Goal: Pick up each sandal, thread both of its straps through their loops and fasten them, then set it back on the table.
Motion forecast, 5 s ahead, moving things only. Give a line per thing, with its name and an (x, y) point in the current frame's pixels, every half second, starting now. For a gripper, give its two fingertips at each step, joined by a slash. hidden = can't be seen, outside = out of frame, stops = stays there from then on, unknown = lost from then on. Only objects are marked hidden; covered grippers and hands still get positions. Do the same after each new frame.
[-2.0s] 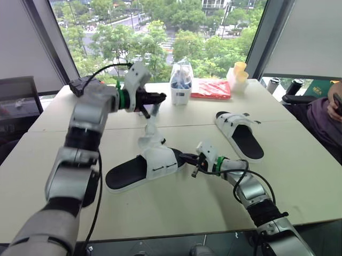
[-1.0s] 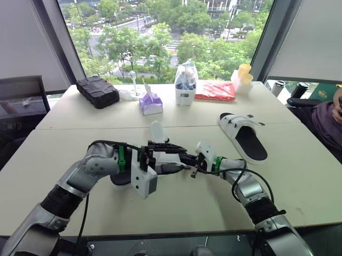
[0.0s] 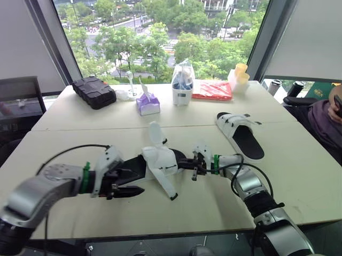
left gripper: (137, 174)/(145, 190) (142, 174)/(150, 188) (147, 174)/(154, 187) (152, 174)/(159, 185) (158, 180)/(159, 181) (157, 153)/(157, 154) (158, 139)/(158, 141) (159, 151)/(159, 153) (161, 142)/(161, 144) (163, 139)/(163, 141) (159, 148)/(159, 150)
right gripper: (178, 161)/(178, 165) (176, 165)/(176, 169) (173, 169)/(174, 173) (171, 173)/(172, 178) stops

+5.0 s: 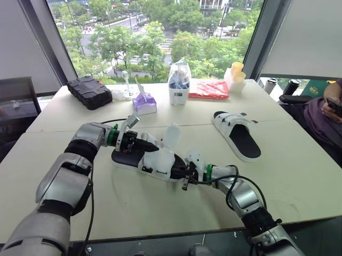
white and black strap sandal: (150, 162) (149, 162) (149, 162) (148, 161) (147, 161) (146, 162) (145, 162) (144, 162) (143, 163) (141, 163) (140, 164)
left gripper: (159, 148)/(159, 150) (159, 150)/(158, 151) (159, 151)/(158, 153) (150, 158)/(150, 164) (142, 165)/(142, 175) (137, 173)/(140, 185) (138, 170)/(143, 181) (140, 168)/(145, 178) (141, 177)/(141, 179) (129, 201)/(129, 203) (119, 215)/(119, 216)

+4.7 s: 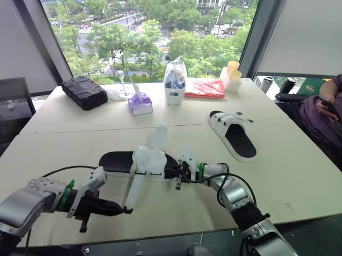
left gripper: (123, 210)/(123, 211) (116, 218)/(115, 220) (136, 157)/(134, 169) (129, 180)/(131, 192) (132, 199)/(135, 214) (140, 197)/(141, 199) (149, 150)/(149, 151) (144, 134)/(144, 135) (146, 134)/(146, 135) (149, 134)/(149, 135) (150, 135)/(150, 136)

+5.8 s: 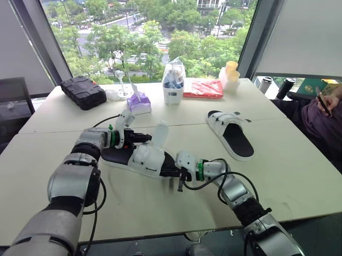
left gripper: (151, 137)/(151, 138) (134, 143)/(142, 151) (129, 161)/(133, 173) (137, 156)/(141, 168) (144, 144)/(152, 154) (152, 131)/(162, 140) (159, 124)/(169, 131) (166, 117)/(175, 122) (173, 110)/(182, 113) (175, 113)/(177, 115) (170, 114)/(170, 116)
right gripper: (160, 169)/(160, 173) (162, 169)/(162, 174) (167, 169)/(167, 173) (170, 168)/(170, 171) (166, 167)/(167, 171) (162, 166)/(163, 171) stops

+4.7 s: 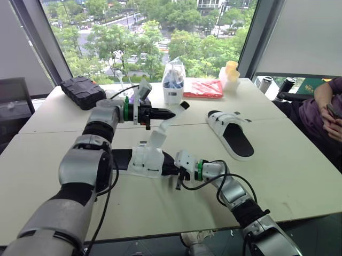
left gripper: (175, 114)/(175, 116) (167, 115)/(167, 116) (166, 142)/(161, 156) (150, 134)/(152, 153) (147, 166)/(156, 179) (160, 169)/(169, 181) (165, 174)/(167, 178) (160, 157)/(160, 158) (157, 149)/(157, 151) (157, 153)/(157, 154) (157, 156)/(157, 158)

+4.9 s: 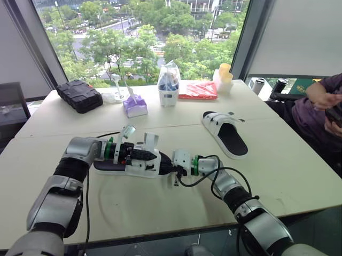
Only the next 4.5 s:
left gripper: (157, 156)/(157, 157) (158, 157)/(158, 159) (157, 159)/(157, 161) (158, 161)/(157, 163) (158, 164)/(157, 166) (156, 167)/(155, 169) (155, 170)/(154, 172) (151, 171)/(153, 176) (147, 172)/(152, 181) (143, 173)/(151, 185)

